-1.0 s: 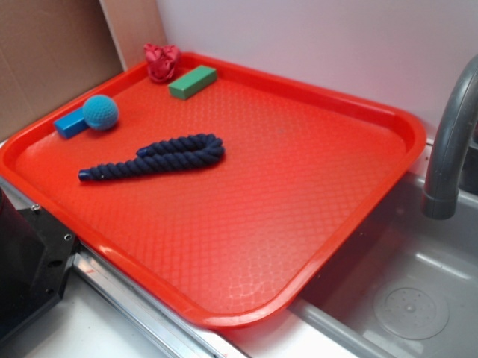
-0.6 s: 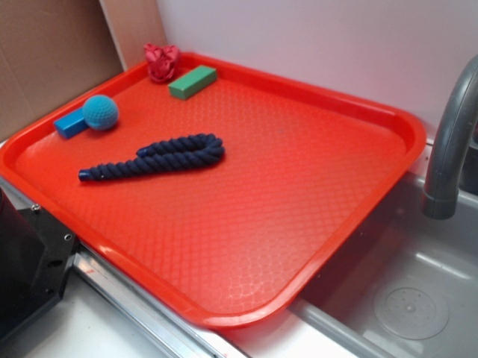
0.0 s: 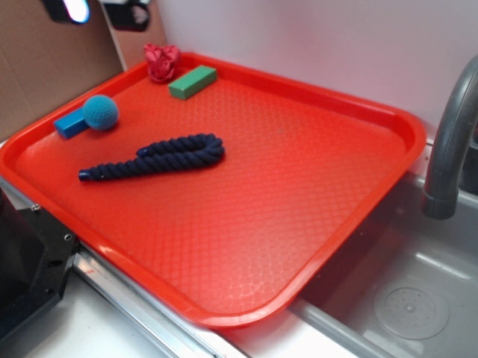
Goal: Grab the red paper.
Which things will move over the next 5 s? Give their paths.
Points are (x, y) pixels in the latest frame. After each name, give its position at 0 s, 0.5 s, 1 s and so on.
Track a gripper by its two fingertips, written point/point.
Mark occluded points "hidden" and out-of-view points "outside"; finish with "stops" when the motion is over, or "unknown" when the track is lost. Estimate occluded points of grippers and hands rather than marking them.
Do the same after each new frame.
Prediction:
crumpled red paper: (162, 63) (162, 63) (162, 63) (162, 63) (162, 63) (162, 63) (163, 62) (160, 65) (155, 70) (159, 69) (159, 69)
green rectangular block: (193, 83) (193, 83) (193, 83) (193, 83) (193, 83) (193, 83) (193, 83) (187, 84) (176, 86) stops
robot's right gripper: (87, 27)/(136, 31) (153, 35)/(199, 31) (140, 33)/(185, 31) (142, 35)/(183, 39) (152, 44)/(190, 52) (156, 52)/(191, 64) (158, 52)/(192, 66) (158, 52)/(185, 65) (154, 58)/(166, 64) (140, 43)/(156, 50) (135, 48)/(168, 63)

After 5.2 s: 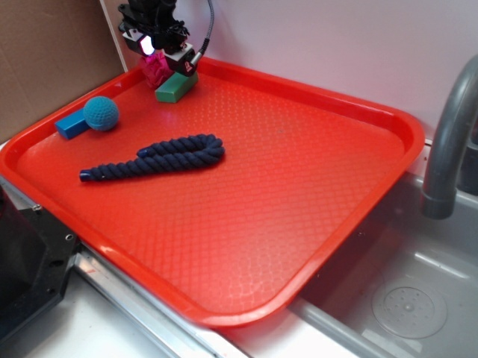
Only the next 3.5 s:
crumpled red paper: (158, 69) (160, 68) (162, 66) (159, 65) (153, 64) (133, 69) (115, 49) (116, 1)
green rectangular block: (176, 86) (177, 85) (178, 83) (175, 81) (172, 82) (161, 96) (151, 110) (151, 110)
robot's right gripper: (135, 51)/(169, 66) (140, 60)/(174, 75) (145, 58)/(177, 73) (151, 59)/(170, 68) (153, 61)/(166, 68) (145, 69)/(155, 75) (142, 31)/(151, 36) outside

